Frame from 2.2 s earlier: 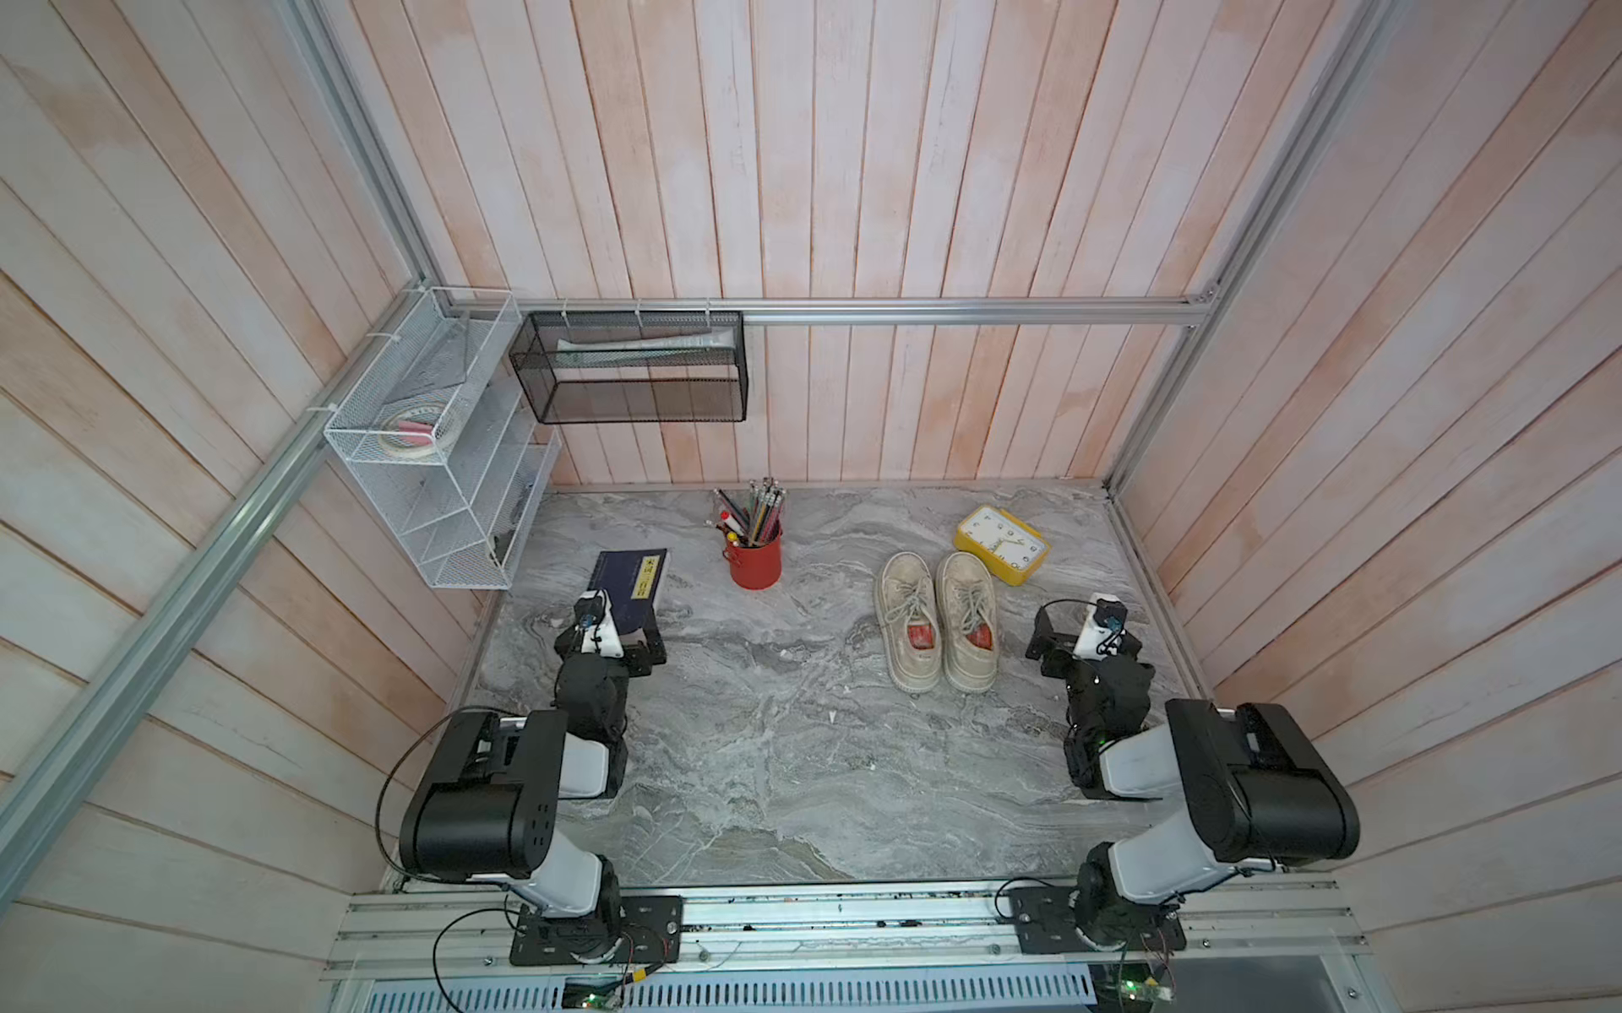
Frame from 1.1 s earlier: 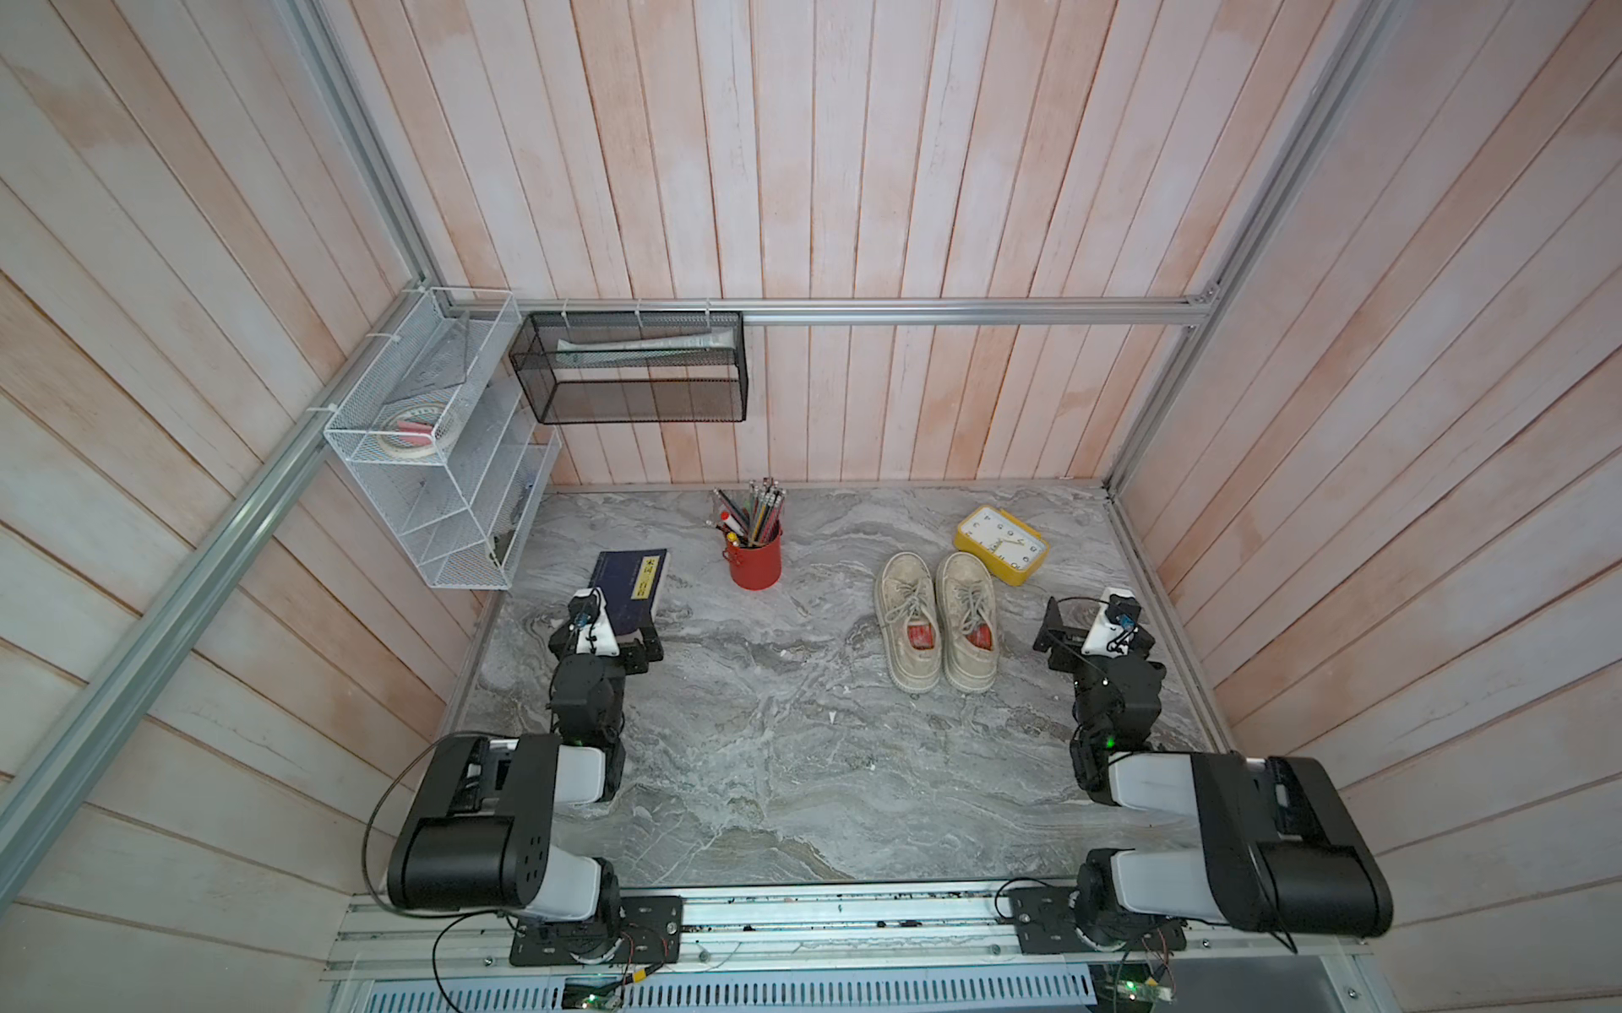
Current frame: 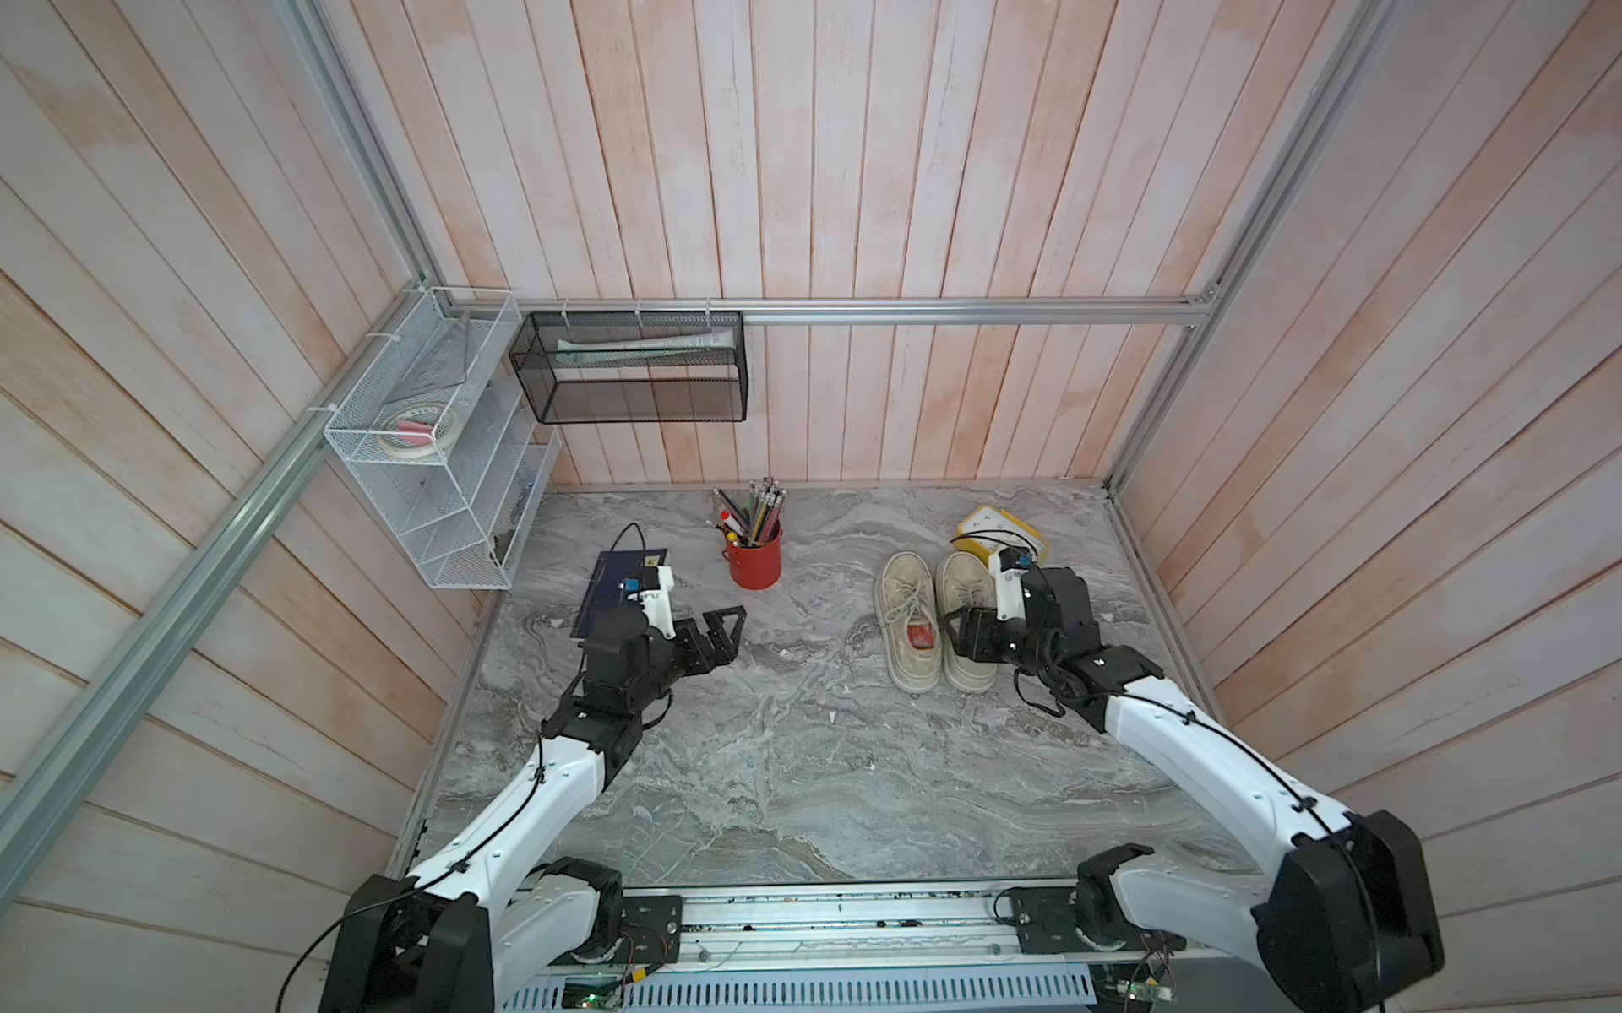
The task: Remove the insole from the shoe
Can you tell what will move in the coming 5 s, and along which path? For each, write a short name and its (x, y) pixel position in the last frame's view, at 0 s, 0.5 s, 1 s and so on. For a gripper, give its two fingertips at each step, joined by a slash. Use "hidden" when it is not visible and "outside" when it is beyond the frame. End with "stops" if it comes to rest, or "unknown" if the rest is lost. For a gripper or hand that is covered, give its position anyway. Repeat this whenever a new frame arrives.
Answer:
beige canvas sneaker: (907, 620) (907, 620) (907, 620) (884, 637) (825, 677) (809, 679) stops
robot's left gripper: (694, 622)/(741, 612) (725, 642)/(776, 637) (721, 641)/(773, 636) (716, 642)/(769, 639) (712, 644)/(766, 644) (703, 647)/(759, 649) (754, 657)/(788, 676) (771, 677)/(795, 689) (782, 686)/(794, 691) (791, 684)/(791, 684) (785, 655)/(786, 655)
robot's right gripper: (946, 619)/(981, 621) (924, 634)/(948, 633) (926, 627)/(938, 627) (915, 637)/(916, 637) (847, 678)/(847, 677) (816, 682)/(836, 678) (867, 641)/(887, 638) (849, 637)/(864, 637) (845, 641)/(859, 641) (845, 642)/(858, 642) (839, 654)/(852, 652)

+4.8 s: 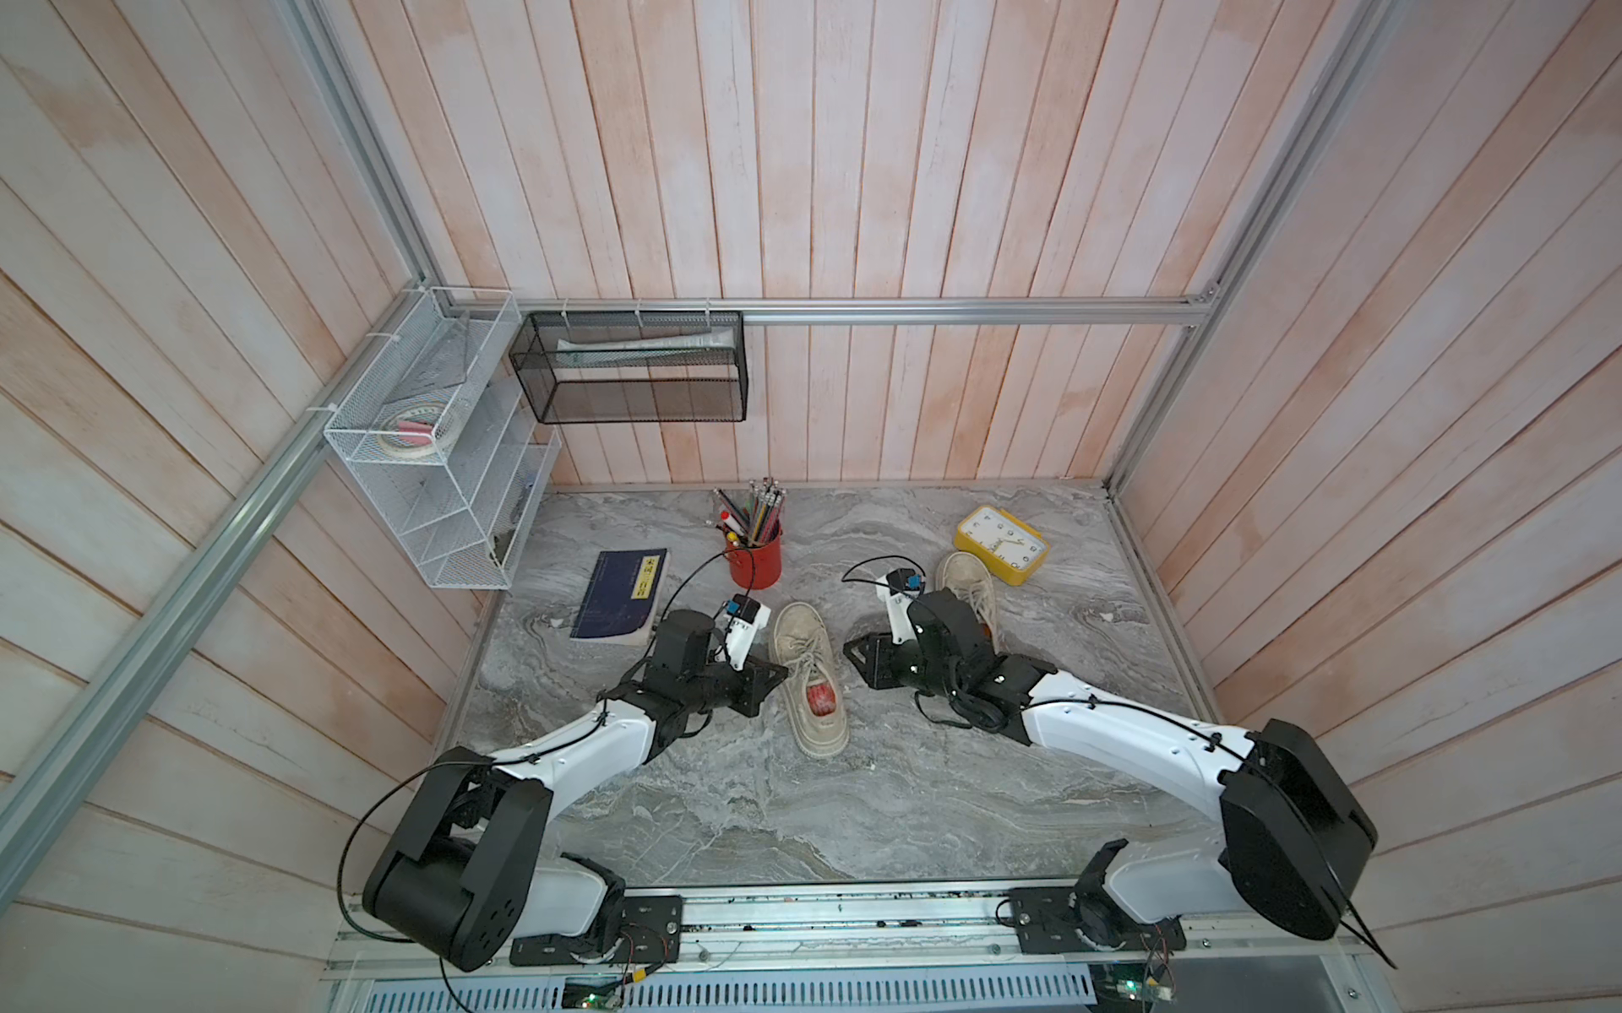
robot's right gripper: (844, 648)/(856, 647) (840, 654)/(852, 651) (812, 653)/(823, 651) (791, 662)/(801, 660) (804, 658)/(808, 658) (812, 660)/(813, 660) (826, 665)/(826, 665) (828, 619)/(828, 619) (822, 563)/(822, 563) (808, 588)/(808, 588) (832, 593)/(833, 593)

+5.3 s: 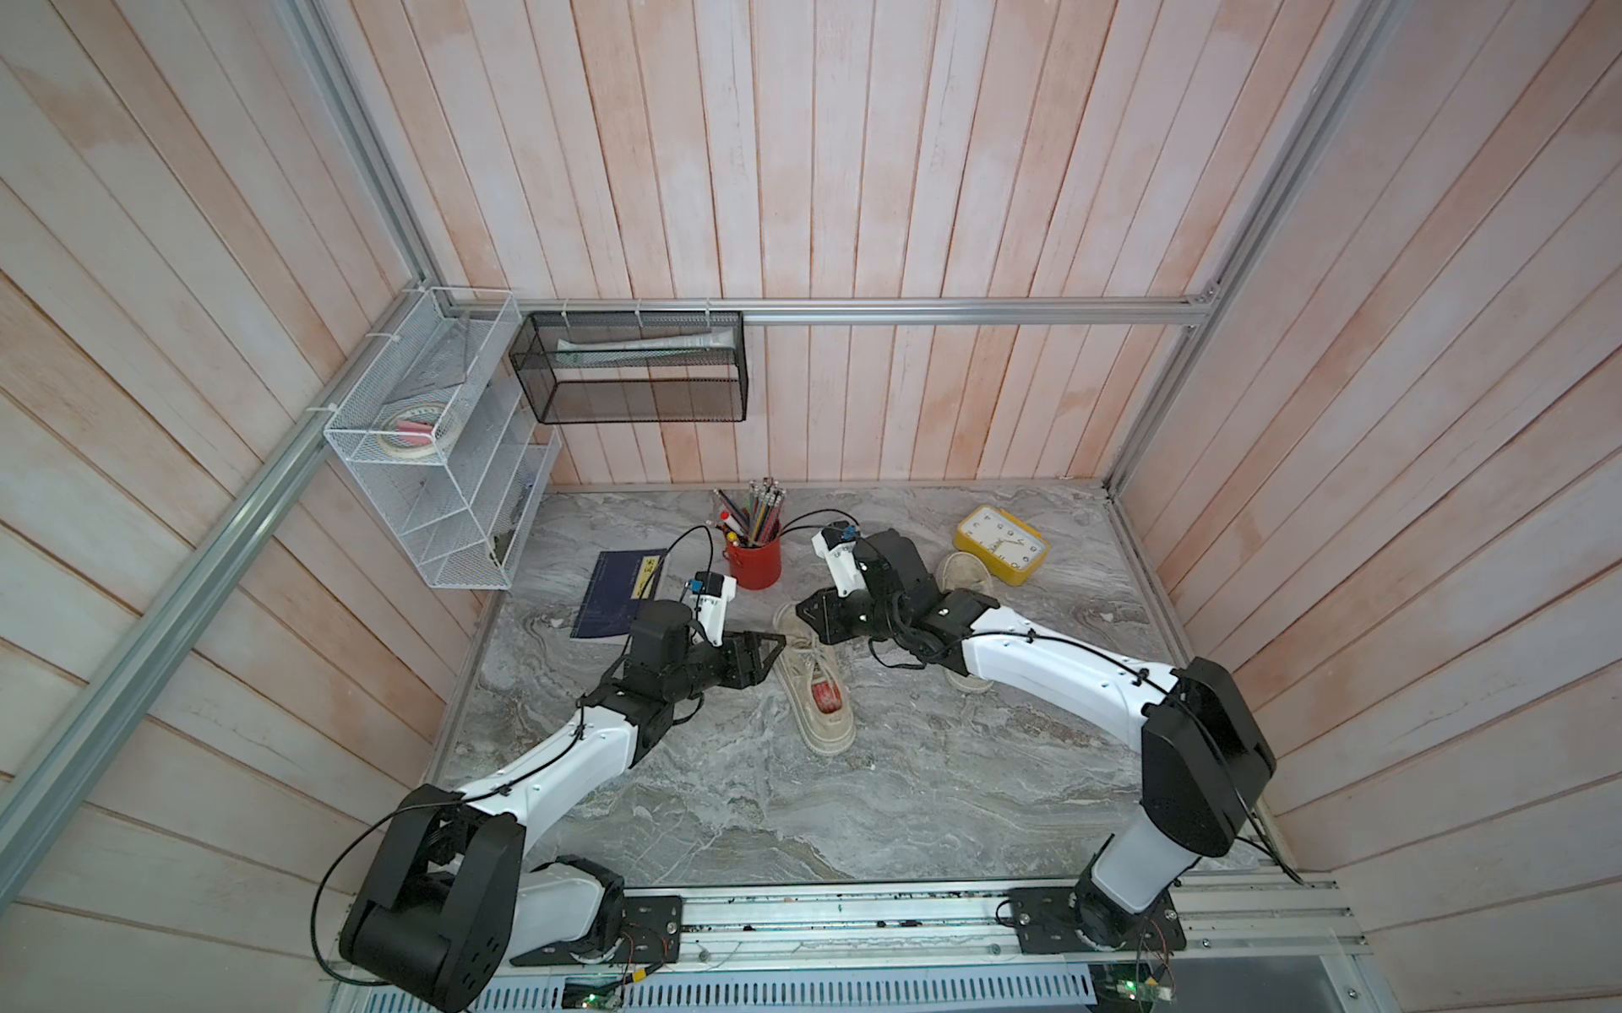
robot's left gripper: (755, 638)/(785, 641) (717, 631)/(744, 625) (763, 672)/(788, 673) (789, 686)/(812, 688) (794, 676)/(816, 678) (790, 673)/(813, 675) (714, 663)/(742, 660) (688, 683)/(720, 672) (736, 680)/(749, 654) (757, 681)/(761, 657) (761, 686)/(761, 664)
robot's right gripper: (796, 610)/(803, 608) (819, 620)/(847, 614) (812, 688)/(831, 683) (820, 683)/(821, 683) (815, 642)/(815, 642) (811, 584)/(812, 584) (772, 589)/(772, 588) (745, 583)/(773, 573) (824, 592)/(854, 584) (827, 599)/(856, 593) (828, 604)/(854, 599)

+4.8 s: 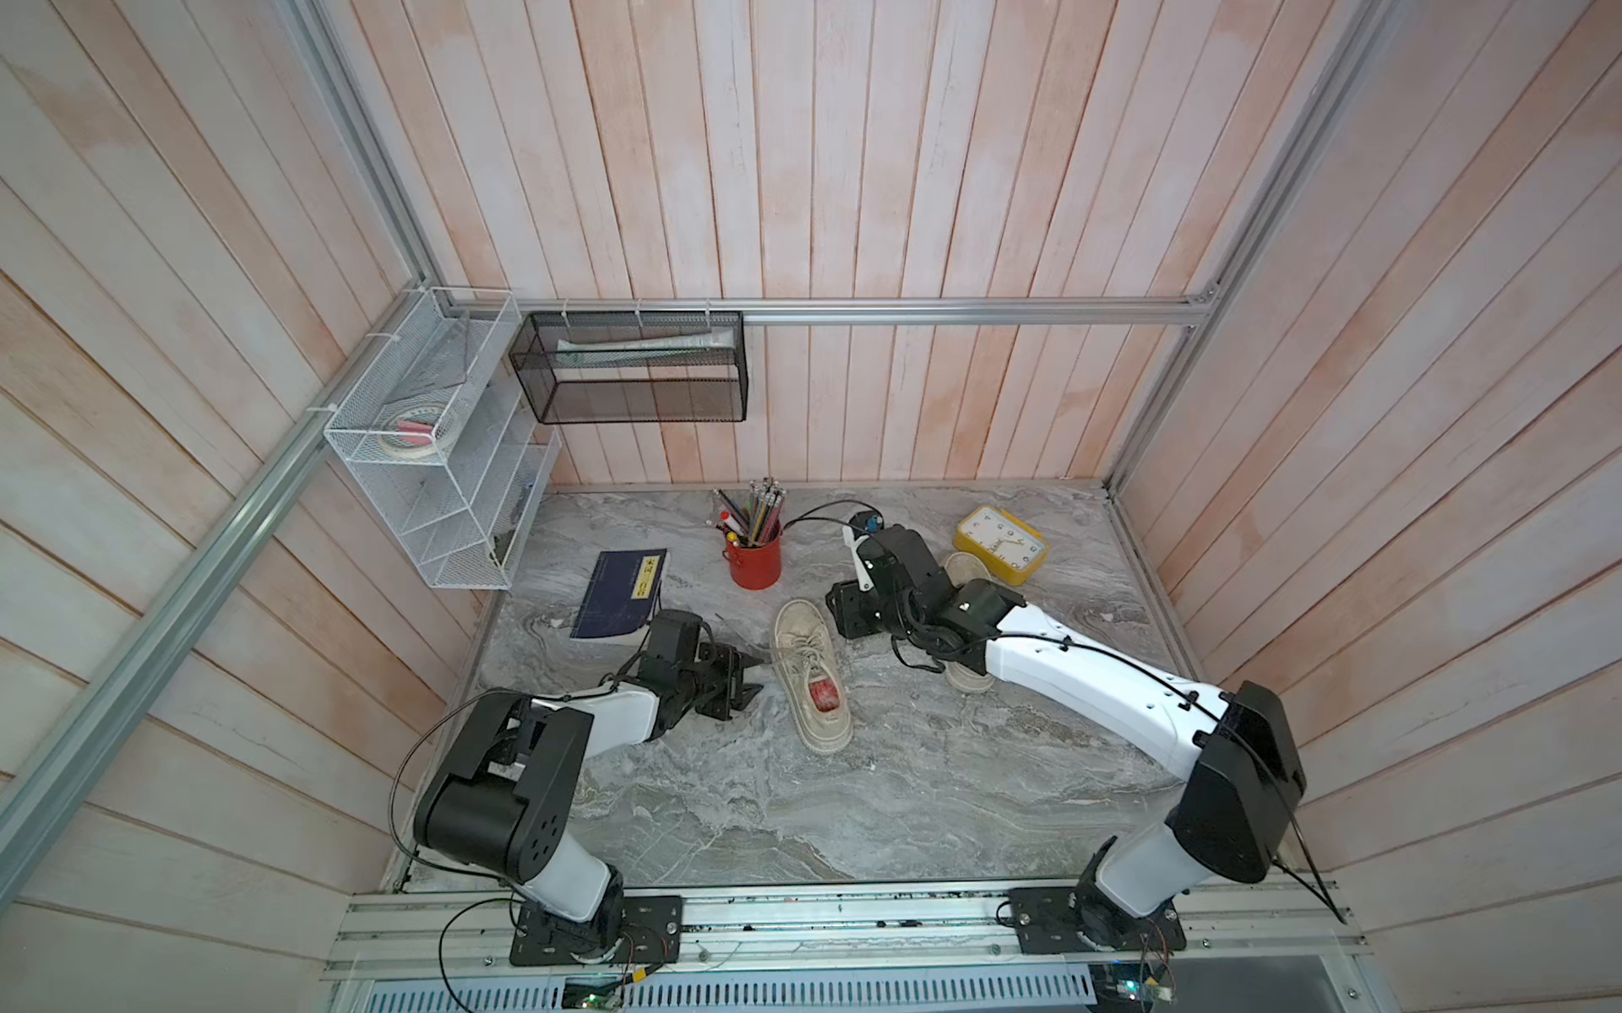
robot's left gripper: (760, 685)/(762, 662) (765, 676)/(764, 654) (767, 662)/(767, 656) (758, 647)/(758, 647) (827, 576)/(828, 575) (779, 568)/(813, 562) (774, 689)/(806, 691) (791, 690)/(816, 689) (800, 673)/(801, 673) (801, 674)/(802, 674) (814, 674)/(814, 674)
robot's right gripper: (827, 599)/(854, 593) (828, 604)/(853, 599) (829, 604)/(852, 600) (837, 597)/(859, 595) (870, 590)/(891, 591) (872, 641)/(895, 642) (827, 679)/(851, 676) (822, 671)/(840, 670) (834, 664)/(838, 664) (850, 655)/(850, 655) (838, 632)/(852, 634)

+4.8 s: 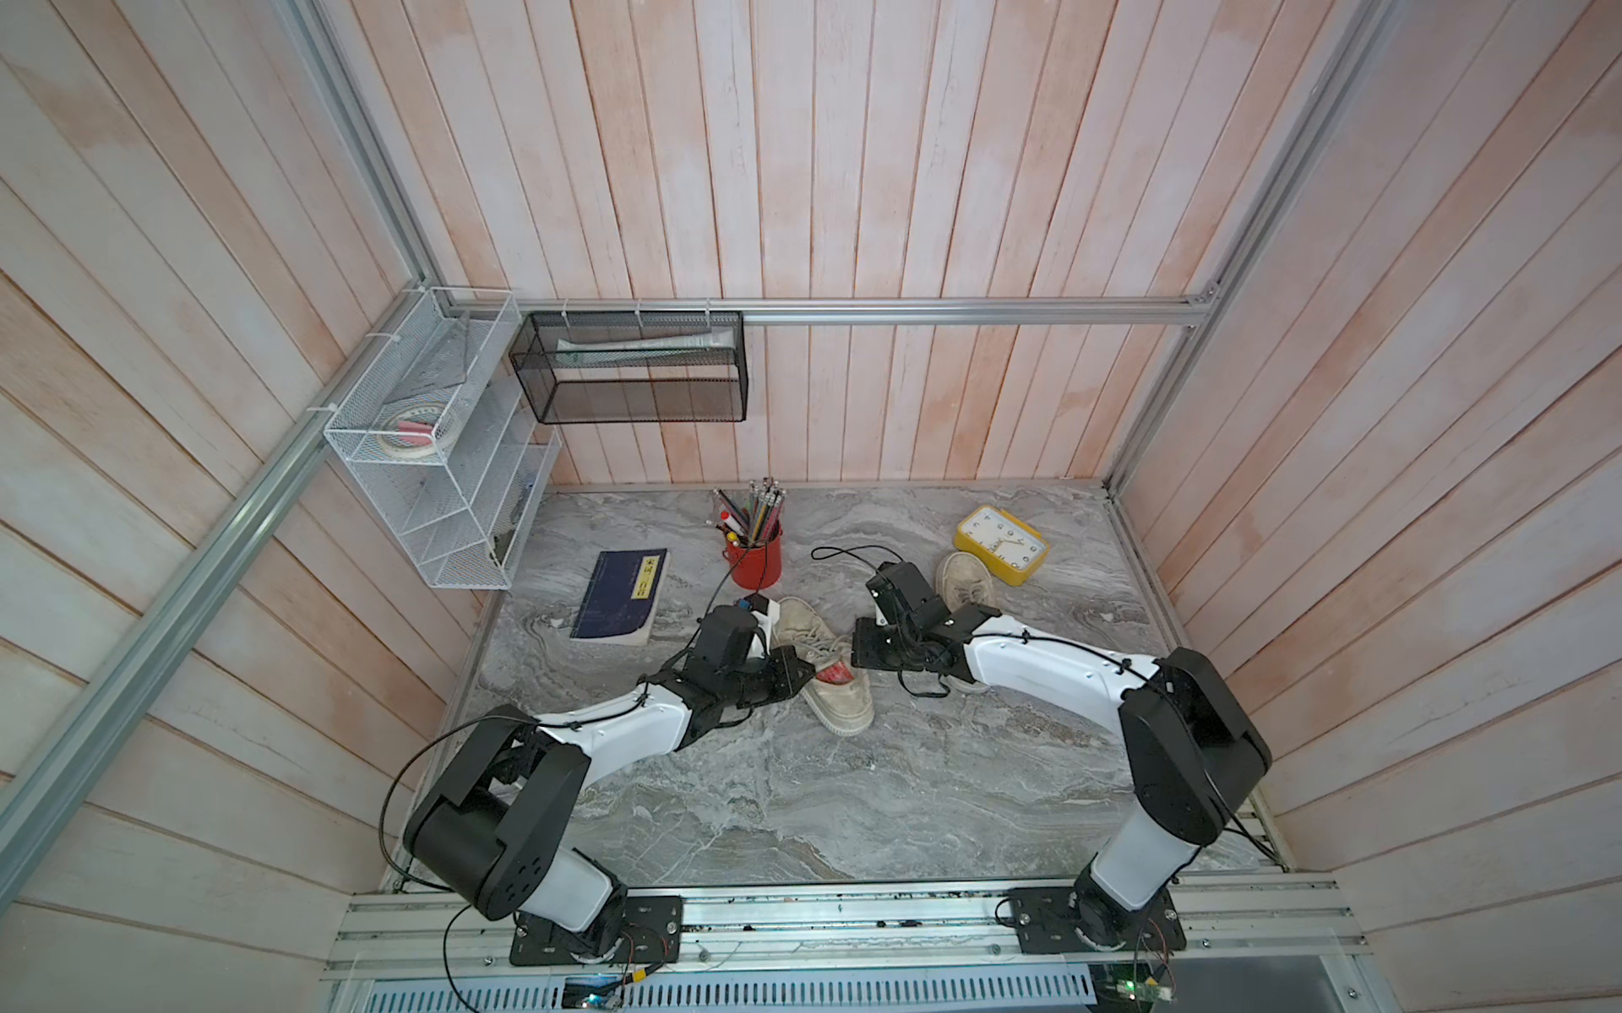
robot's left gripper: (812, 671)/(813, 671) (814, 677)/(815, 677) (815, 676)/(815, 676) (815, 676)/(815, 676) (814, 673)/(815, 673) (814, 672)/(814, 671) (822, 667)/(823, 667) (823, 670)/(829, 670) (789, 643)/(810, 645) (722, 636)/(756, 622) (730, 644)/(754, 636)
robot's right gripper: (860, 647)/(860, 647) (834, 609)/(851, 623) (813, 634)/(822, 663) (815, 633)/(820, 657) (819, 618)/(820, 639) (809, 613)/(809, 635) (807, 602)/(806, 626) (795, 605)/(803, 627) (800, 613)/(809, 632) (796, 622)/(804, 635) (795, 632)/(808, 643)

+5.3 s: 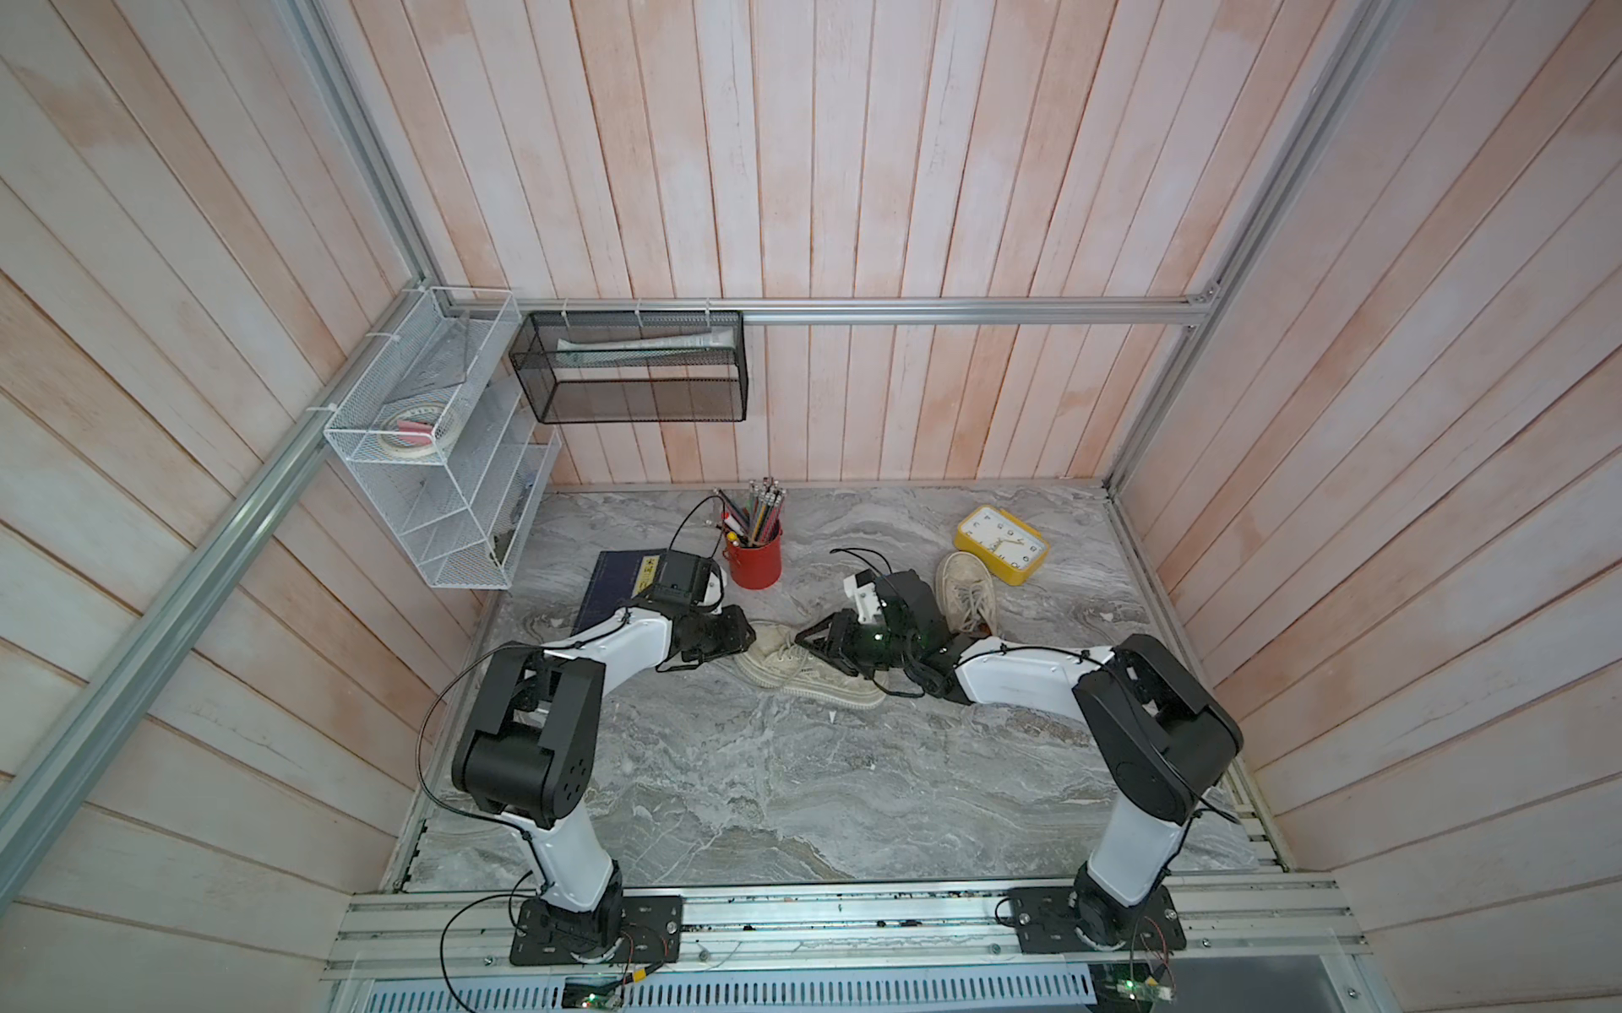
robot's right gripper: (796, 640)/(805, 649) (783, 616)/(795, 629) (818, 632)/(833, 640) (832, 627)/(845, 618) (831, 647)/(841, 636) (833, 649)/(843, 638) (828, 643)/(839, 634) (817, 645)/(838, 635) (845, 599)/(876, 598) (903, 529)/(936, 532) (861, 633)/(881, 617)

